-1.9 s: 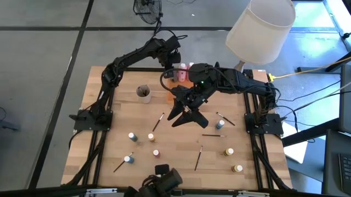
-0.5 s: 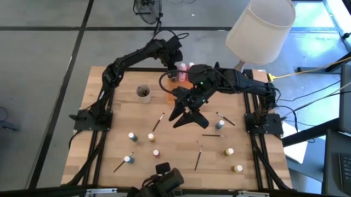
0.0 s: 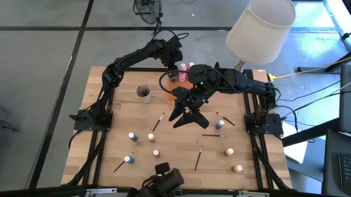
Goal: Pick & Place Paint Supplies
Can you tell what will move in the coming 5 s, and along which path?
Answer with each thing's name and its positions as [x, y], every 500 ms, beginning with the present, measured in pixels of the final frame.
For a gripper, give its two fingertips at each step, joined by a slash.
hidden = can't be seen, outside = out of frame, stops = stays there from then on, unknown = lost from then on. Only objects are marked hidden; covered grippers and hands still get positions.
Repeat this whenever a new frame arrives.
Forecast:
robot's left gripper: [174, 67]/[175, 71] [175, 68]/[175, 72] [174, 66]/[175, 71] [172, 64]/[173, 69] [173, 65]/[175, 72] [172, 62]/[173, 70] [171, 62]/[172, 70] [159, 66]/[161, 73] [149, 65]/[152, 74] [137, 77]/[139, 87] [136, 93]/[138, 103]
robot's right gripper: [173, 128]/[169, 121] [173, 128]/[169, 121] [173, 127]/[169, 121] [173, 127]/[169, 121] [174, 128]/[169, 122] [173, 128]/[169, 122] [173, 128]/[169, 122] [174, 131]/[170, 124] [178, 141]/[173, 134] [186, 154]/[181, 147] [195, 149]/[196, 142]

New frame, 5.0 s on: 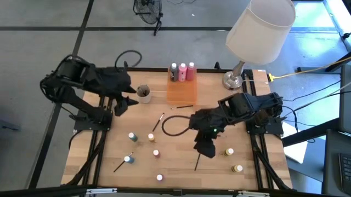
robot's left gripper: [136, 93]/[138, 103] [138, 100]/[140, 110] [132, 102]/[132, 113] [126, 104]/[125, 115] [126, 104]/[125, 115] [126, 105]/[124, 117] stops
robot's right gripper: [195, 149]/[196, 142] [200, 150]/[205, 146] [200, 152]/[207, 151] [198, 149]/[205, 149] [195, 150]/[202, 151] [198, 152]/[205, 153] [199, 149]/[205, 150] [200, 147]/[206, 148] [207, 149]/[214, 149] [228, 138]/[235, 139] [205, 139]/[210, 142]

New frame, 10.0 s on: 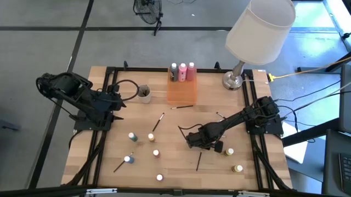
thin black paintbrush: [200, 158] [200, 159] hidden hidden hidden [160, 103] stops
robot's left gripper: [126, 108]/[123, 119] [125, 108]/[123, 119] [125, 108]/[123, 119] [125, 110]/[122, 121] [135, 117]/[130, 129] [146, 107]/[144, 120] [160, 104]/[160, 116] [158, 102]/[159, 112] [159, 102]/[159, 111] [160, 102]/[160, 108] [161, 104]/[161, 105]
robot's right gripper: [204, 148]/[204, 148] [201, 147]/[201, 147] [195, 143]/[195, 143] [182, 123]/[182, 123] [167, 105]/[167, 105] [162, 99]/[162, 99] [159, 102]/[159, 102] stops

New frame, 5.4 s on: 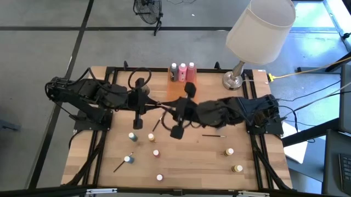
thin black paintbrush: [161, 105] [148, 93] [121, 74] [124, 81] [131, 85] [137, 88] [137, 88] [140, 89] [141, 89] stops
robot's left gripper: [161, 105]/[161, 106] [153, 92]/[154, 93] [127, 73]/[128, 73] [131, 82]/[131, 82] [136, 84]/[136, 84] [137, 84]/[138, 84] [138, 83]/[138, 84] [142, 86]/[142, 87] stops
robot's right gripper: [161, 106]/[162, 103] [173, 107]/[178, 99] [180, 113]/[185, 106] [180, 107]/[185, 100] [175, 97]/[179, 91] [169, 98]/[173, 91] [169, 93]/[172, 86] stops

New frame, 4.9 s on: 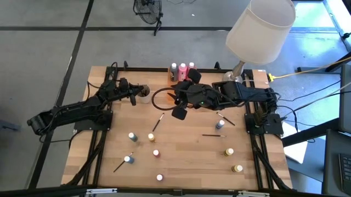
robot's left gripper: [143, 86]/[144, 87] [142, 83]/[144, 86] [145, 83]/[144, 87] [143, 89]/[140, 94] [121, 100]/[120, 105] [117, 111]/[117, 115] [123, 119]/[122, 122] [120, 131]/[116, 134] [128, 145]/[124, 149] [132, 140]/[130, 145] [129, 140]/[127, 145]
robot's right gripper: [169, 93]/[171, 86] [169, 93]/[172, 87] [170, 95]/[172, 88] [170, 101]/[172, 94] [172, 107]/[174, 100] [172, 115]/[174, 108] [173, 121]/[175, 114] [165, 121]/[168, 113] [164, 130]/[165, 123] [164, 129]/[165, 122] [162, 125]/[164, 117]

